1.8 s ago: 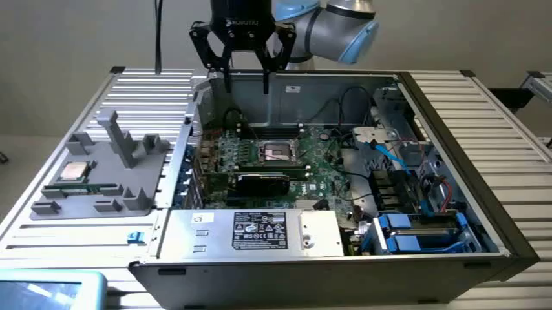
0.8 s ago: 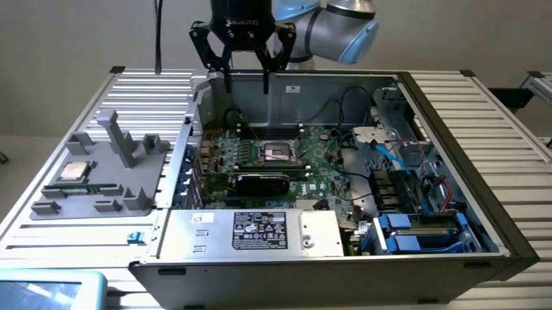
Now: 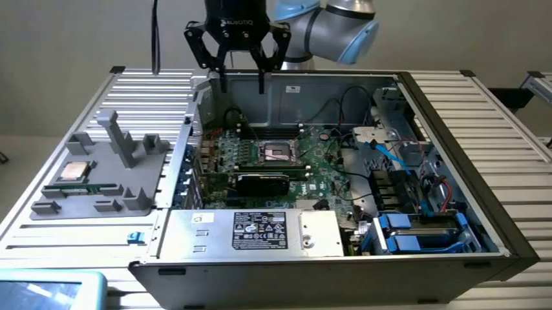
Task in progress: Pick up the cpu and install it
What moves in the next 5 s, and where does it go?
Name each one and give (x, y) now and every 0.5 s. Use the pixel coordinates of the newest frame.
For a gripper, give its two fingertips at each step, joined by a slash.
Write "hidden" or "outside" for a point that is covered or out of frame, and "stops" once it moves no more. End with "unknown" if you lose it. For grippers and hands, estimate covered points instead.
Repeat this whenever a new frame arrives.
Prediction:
black robot gripper: (224, 92)/(261, 93) (208, 92)/(245, 92) (193, 91)/(229, 92) (176, 91)/(212, 91) (159, 89)/(195, 90) (146, 89)/(182, 90) (133, 88)/(169, 89) (119, 87)/(154, 88) (105, 86)/(140, 87) (91, 85)/(125, 86) (77, 84)/(112, 86)

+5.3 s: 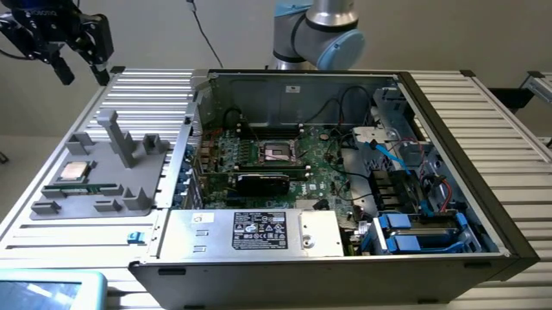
black robot gripper: (69, 84)/(104, 85) (55, 82)/(89, 84) (40, 82)/(75, 83) (24, 81)/(59, 83) (12, 80)/(46, 82) (4, 80)/(38, 81) (0, 79)/(31, 81) (0, 79)/(31, 81) (0, 79)/(31, 81) (0, 82)/(32, 84) (1, 85)/(34, 87)

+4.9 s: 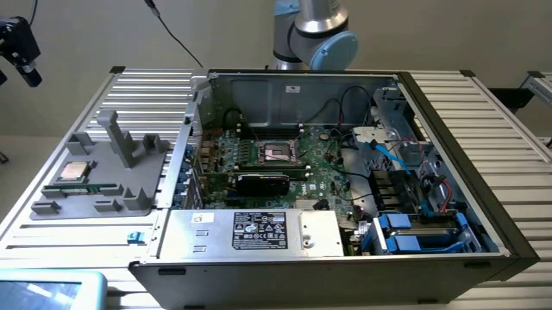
black robot gripper: (0, 84)/(34, 86) (3, 90)/(37, 91) (6, 95)/(40, 96) (9, 100)/(43, 100) (12, 104)/(46, 105) (15, 109)/(48, 109) (17, 115)/(50, 115) (17, 122)/(51, 121) (20, 128)/(53, 127) (27, 133)/(59, 132) (35, 136)/(68, 135)

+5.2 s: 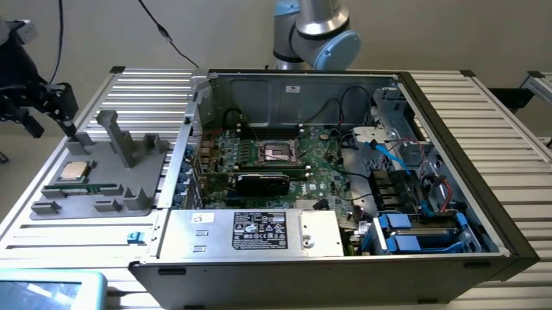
black robot gripper: (39, 137)/(72, 136) (44, 137)/(76, 137) (48, 139)/(80, 138) (49, 142)/(80, 140) (50, 145)/(81, 143) (51, 148)/(82, 146) (52, 152)/(83, 150) (53, 155)/(84, 153) (53, 158)/(84, 156) (54, 160)/(84, 159) (55, 163)/(85, 161)

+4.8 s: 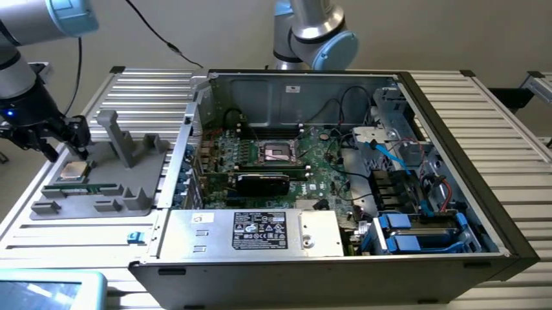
black robot gripper: (54, 162)/(85, 160) (55, 164)/(85, 162) (55, 166)/(85, 164) (56, 168)/(85, 166) (56, 170)/(86, 168) (57, 171)/(87, 169) stops

